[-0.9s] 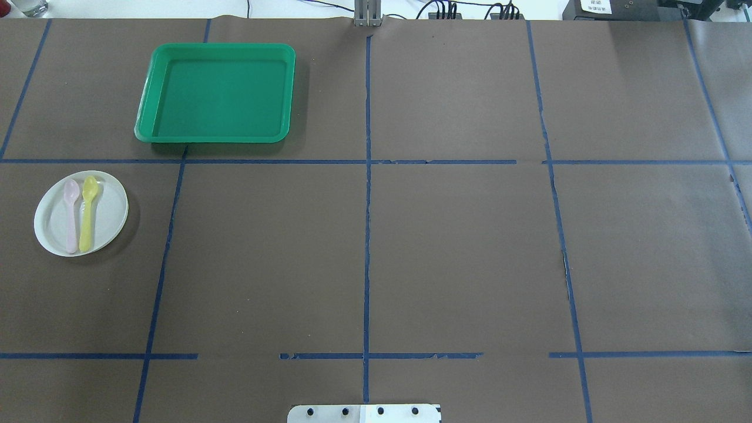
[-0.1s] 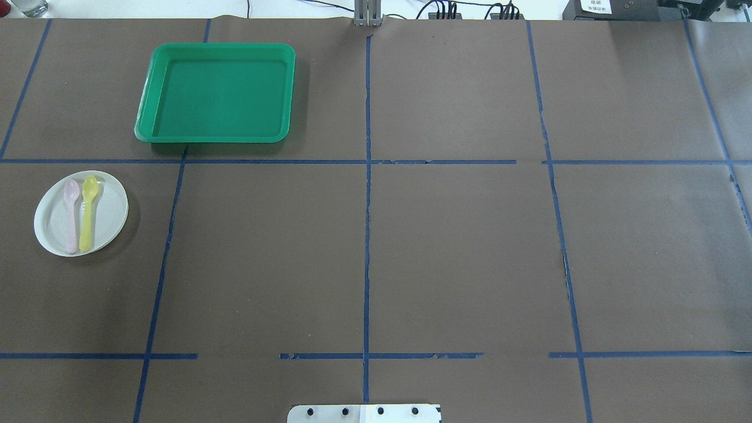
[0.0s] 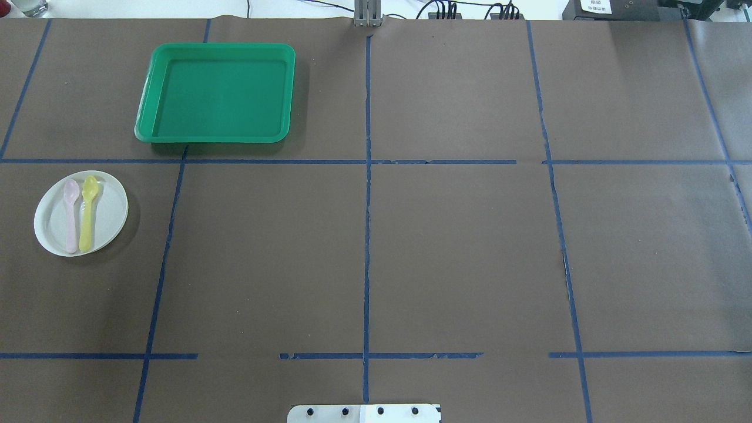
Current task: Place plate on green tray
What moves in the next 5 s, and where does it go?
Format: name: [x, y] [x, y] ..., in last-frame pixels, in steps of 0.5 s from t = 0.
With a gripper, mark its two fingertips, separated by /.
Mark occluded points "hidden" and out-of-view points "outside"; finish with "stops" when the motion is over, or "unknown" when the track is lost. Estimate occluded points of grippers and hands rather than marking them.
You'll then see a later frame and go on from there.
white plate: [81, 214] [81, 214] [81, 214] [81, 214] [83, 214] [75, 223] [70, 206] [101, 148] [175, 111] [209, 85] [208, 79]
pink spoon: [72, 213] [72, 213] [72, 213] [72, 213] [74, 213] [66, 220] [61, 203] [89, 148] [162, 112] [196, 88] [195, 82]
yellow spoon: [88, 210] [88, 210] [88, 210] [89, 210] [91, 210] [85, 219] [81, 202] [108, 144] [178, 107] [211, 81] [209, 75]
robot's left gripper: outside outside outside/[36, 195] [19, 215]/[59, 214] [40, 219]/[54, 218] [37, 225]/[39, 225] [13, 220]/[14, 220] [43, 168]/[44, 168] [136, 125]/[137, 125] [171, 106]/[172, 105] [172, 101]/[173, 101]

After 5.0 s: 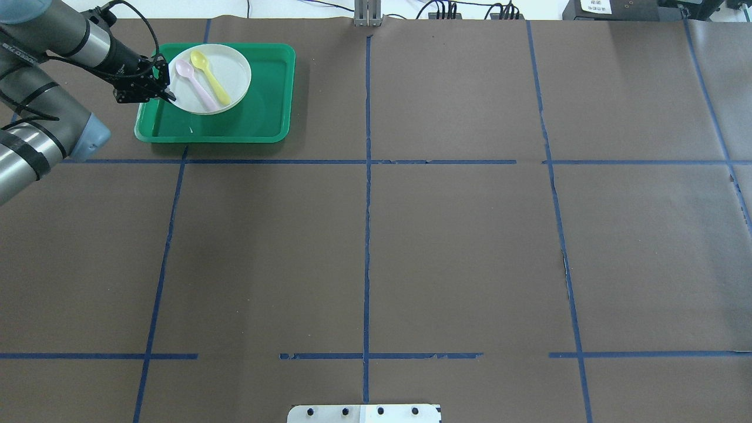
white plate: [208, 79] [210, 85] [212, 91] stops
pink spoon: [195, 82] [198, 89] [202, 96] stops
yellow spoon: [209, 75] [211, 81] [213, 88] stops
robot's left gripper: [172, 101]/[173, 101] [163, 108]/[181, 94] [157, 105]/[187, 82] [109, 71]/[152, 59] outside/[43, 68] outside outside outside stops

